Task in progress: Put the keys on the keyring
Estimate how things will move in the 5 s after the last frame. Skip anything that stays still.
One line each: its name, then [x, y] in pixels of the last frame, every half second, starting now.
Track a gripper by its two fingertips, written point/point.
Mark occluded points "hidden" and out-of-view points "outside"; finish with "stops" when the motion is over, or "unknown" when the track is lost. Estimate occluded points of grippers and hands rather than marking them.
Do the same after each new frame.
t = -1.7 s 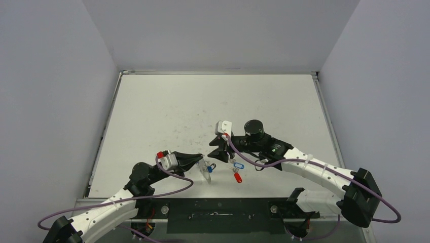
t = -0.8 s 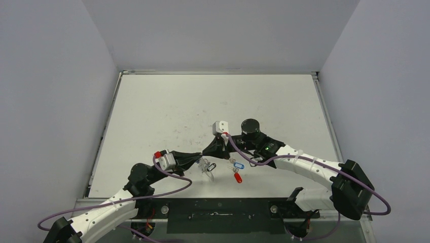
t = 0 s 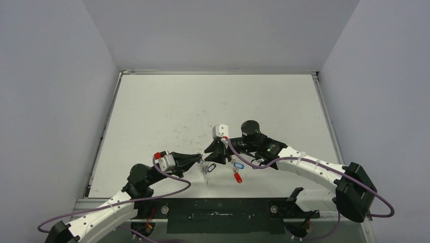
robot's right gripper: [204, 159]/[204, 152] [202, 159]/[201, 154] [202, 158]/[202, 157] [207, 156]/[207, 155] [205, 154]/[205, 153] [208, 159]/[208, 158] [207, 161]/[208, 159] [208, 161]/[208, 159] [208, 161]/[208, 160] [211, 157]/[213, 143] [211, 156]/[213, 145]

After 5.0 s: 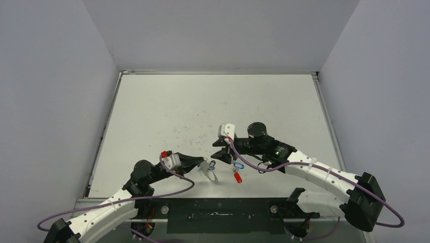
robot's left gripper: [203, 158]/[203, 159] [203, 157]/[203, 158] [203, 157]/[203, 158] [203, 157]/[203, 158] [203, 157]/[203, 158] [203, 156]/[203, 158] [198, 149]/[203, 160] [194, 145]/[201, 158] [204, 151]/[207, 161] [210, 157]/[210, 163] [211, 161]/[211, 163]
robot's right gripper: [211, 155]/[212, 145] [206, 156]/[207, 148] [207, 158]/[208, 150] [207, 161]/[207, 152] [208, 161]/[208, 154] [205, 159]/[205, 158] [207, 157]/[208, 156] [215, 148]/[215, 146] [216, 162]/[216, 161] [213, 163]/[213, 161] [212, 164]/[212, 162]

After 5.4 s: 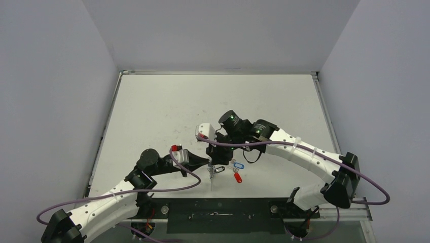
metal keyring plate with tagged keys: [212, 175] [211, 172] [210, 172] [209, 172] [209, 172] [209, 171] [222, 147] [233, 137] [242, 133] [256, 132] [258, 132]
robot's left gripper: [209, 160]/[209, 161] [205, 157]/[206, 159] [205, 157]/[205, 158] [204, 157]/[205, 158] [204, 157]/[205, 158] [201, 150]/[206, 164] [191, 143]/[201, 161] [198, 146]/[208, 158] [210, 149]/[218, 159] [223, 150]/[233, 153] [231, 162]/[239, 165]
robot's right gripper: [212, 163]/[213, 155] [213, 161]/[214, 153] [205, 158]/[206, 152] [209, 160]/[209, 154] [206, 159]/[206, 157] [207, 158]/[207, 156] [220, 138]/[221, 137] [242, 124]/[243, 123] [252, 123]/[253, 122] [267, 121]/[268, 121] [268, 125]/[269, 125]

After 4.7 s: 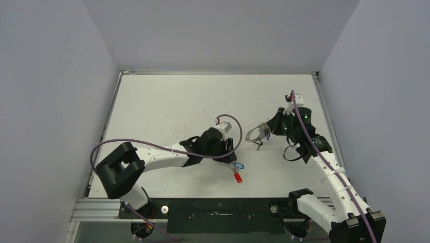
metal keyring plate with tagged keys: [258, 132] [259, 132] [258, 132] [259, 133] [261, 131] [258, 133] [237, 144] [227, 152] [220, 161] [222, 164] [224, 166]
key with red tag: [237, 176] [237, 176] [237, 176] [235, 175] hidden [203, 158] [200, 157] [201, 159] [205, 163] [207, 161] [208, 160]
robot's left gripper: [228, 156]/[236, 158] [233, 166]/[238, 168] [233, 169]/[235, 170] [226, 164]/[227, 164] [208, 152]/[209, 153] [201, 152]/[202, 152] [198, 152]/[199, 153] [197, 154]/[198, 155] [204, 158]/[205, 159] [207, 155]/[207, 156] [208, 153]/[209, 154]
robot's right gripper: [268, 123]/[270, 123] [268, 125]/[270, 125] [268, 126]/[269, 126] [266, 127]/[267, 127] [270, 124]/[272, 124] [268, 122]/[269, 122] [241, 133]/[242, 132] [223, 144]/[223, 144] [217, 151]/[218, 150] [215, 155]/[216, 154] [214, 159]/[215, 158]

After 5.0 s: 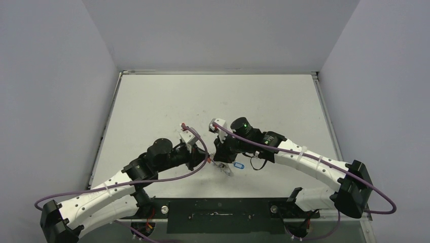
key with red tag: [208, 160] [209, 161] [210, 161] [209, 163] [207, 164] [206, 163] [205, 163] [209, 160] [211, 160] [207, 160] [198, 158]
robot's left gripper: [208, 154]/[209, 155] [206, 157]/[207, 158] [210, 156]/[211, 157] [208, 157]/[209, 157] [208, 156]/[209, 157] [202, 155]/[206, 158] [193, 158]/[202, 163] [201, 158]/[208, 163] [206, 154]/[211, 158] [207, 155]/[208, 155] [200, 149]/[201, 150]
robot's right gripper: [214, 159]/[215, 158] [214, 158]/[215, 157] [213, 161]/[213, 159] [213, 160]/[213, 159] [212, 161]/[213, 160] [213, 160]/[213, 159] [220, 150]/[221, 149] [225, 148]/[226, 147] [229, 151]/[230, 149] stops

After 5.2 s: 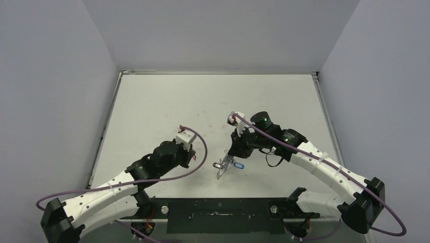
metal keyring plate with tagged keys: [225, 166] [219, 168] [213, 171] [209, 174] [209, 176] [210, 176] [208, 175] [206, 176] [212, 175] stops
key with red tag: [194, 157] [199, 164] [204, 168] [206, 167] [206, 167] [206, 168] [205, 168] [205, 166] [208, 169] stops
robot's left gripper: [193, 150]/[195, 151] [196, 158]/[197, 159] [206, 163]/[207, 164] [209, 160]/[210, 161] [208, 159]/[209, 160] [206, 160]/[207, 161] [204, 161]/[205, 162] [197, 160]/[203, 168] [193, 154]/[199, 166] [204, 158]/[206, 166] [207, 164]/[207, 165]
robot's right gripper: [228, 154]/[229, 153] [216, 160]/[217, 159] [212, 161]/[213, 160] [211, 164]/[212, 163] [211, 165]/[211, 164] [211, 165]/[211, 164] [210, 166]/[211, 164] [208, 165]/[209, 163] [211, 163]/[212, 162] [213, 167]/[212, 165] [213, 167]/[213, 165]

